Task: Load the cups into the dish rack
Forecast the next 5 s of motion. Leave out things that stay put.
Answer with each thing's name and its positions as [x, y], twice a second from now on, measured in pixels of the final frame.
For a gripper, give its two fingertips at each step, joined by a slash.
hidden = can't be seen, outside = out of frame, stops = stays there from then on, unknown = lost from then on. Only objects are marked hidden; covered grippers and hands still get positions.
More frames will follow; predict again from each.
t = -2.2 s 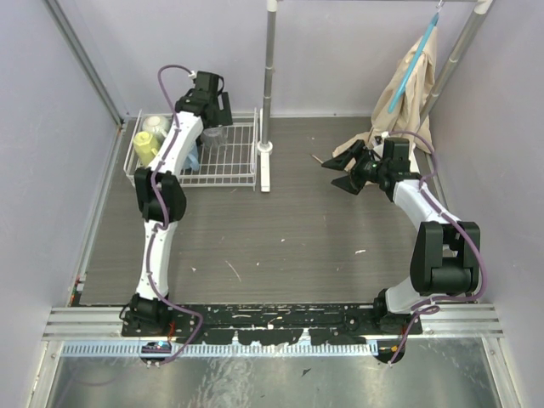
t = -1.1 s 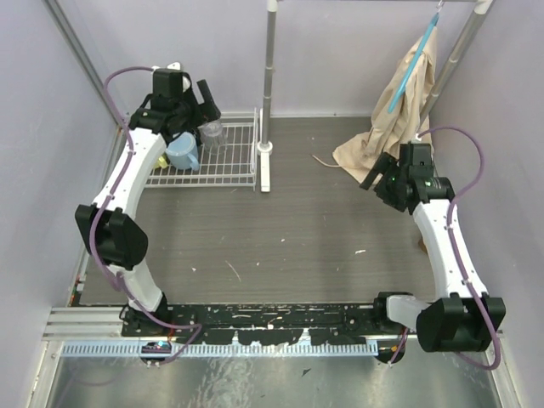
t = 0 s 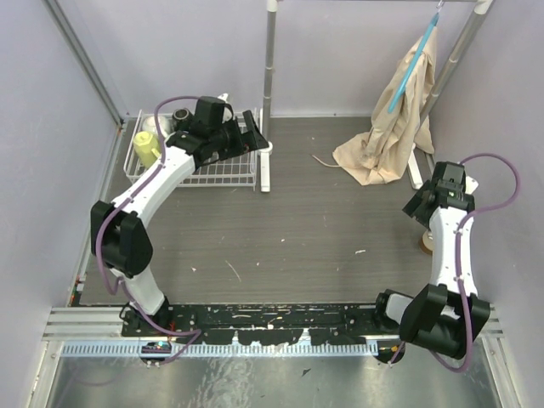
cream cup with brown band: [432, 243] [433, 242] [433, 240] [418, 227] [393, 206] [348, 173] [320, 165] [310, 160] stops
robot's left gripper: [243, 153]/[267, 145] [244, 154]/[267, 146] [245, 151]/[269, 144] [244, 151]/[268, 144] [246, 154]/[269, 146] [260, 178]/[275, 159] [276, 171]/[282, 145] [294, 165]/[295, 138] [298, 166]/[299, 138] [301, 167]/[303, 142] [302, 166]/[304, 146]
robot's right gripper: [414, 217]/[438, 234] [415, 216]/[436, 233] [415, 217]/[432, 233] [421, 224]/[423, 226] [395, 201]/[397, 203] [351, 157]/[351, 159] [324, 153]/[324, 154] [314, 149]/[314, 151] [312, 146]/[312, 148] stops

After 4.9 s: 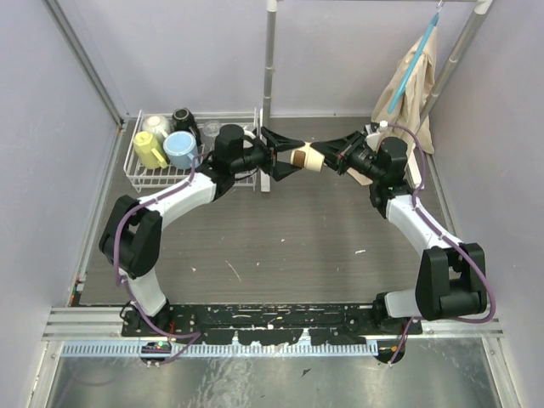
cream cup with brown band: [307, 157] [292, 151] [256, 135] [224, 141] [219, 148] [221, 154] stops
robot's left gripper: [302, 166]/[304, 146] [283, 164]/[288, 145] [242, 137]/[254, 123] [210, 136]/[230, 129] [205, 140]/[226, 138] [209, 147]/[229, 146] [211, 149]/[230, 148] [209, 153]/[228, 151] [210, 153]/[228, 151] [208, 159]/[233, 156] [202, 144]/[229, 139]
robot's right gripper: [311, 145]/[311, 147] [310, 145]/[312, 161] [316, 156]/[321, 170] [319, 159]/[325, 173] [323, 160]/[329, 174] [331, 159]/[337, 173] [333, 159]/[339, 173] [333, 161]/[340, 175] [333, 162]/[340, 176] stops

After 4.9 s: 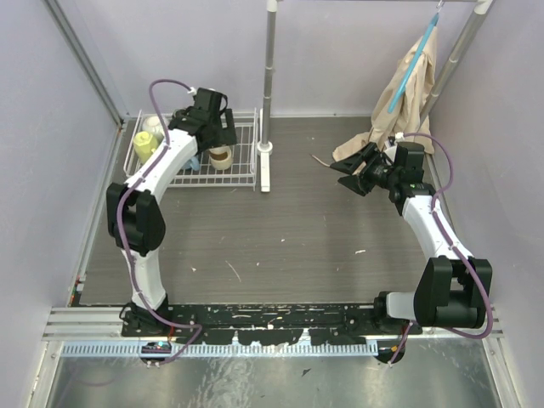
robot's left gripper: [203, 146]/[230, 141] [185, 166]/[213, 159] [176, 170]/[205, 168] [157, 191]/[186, 190] [162, 200]/[188, 202] [169, 198]/[194, 201] [166, 194]/[191, 194] stops
robot's right gripper: [333, 166]/[340, 179] [330, 167]/[344, 180] [325, 171]/[346, 182] [325, 173]/[346, 184] [327, 177]/[348, 187] [329, 178]/[351, 188] [337, 179]/[361, 189] [350, 175]/[378, 181] [355, 199]/[382, 201] [355, 202]/[381, 202] [353, 196]/[380, 197]

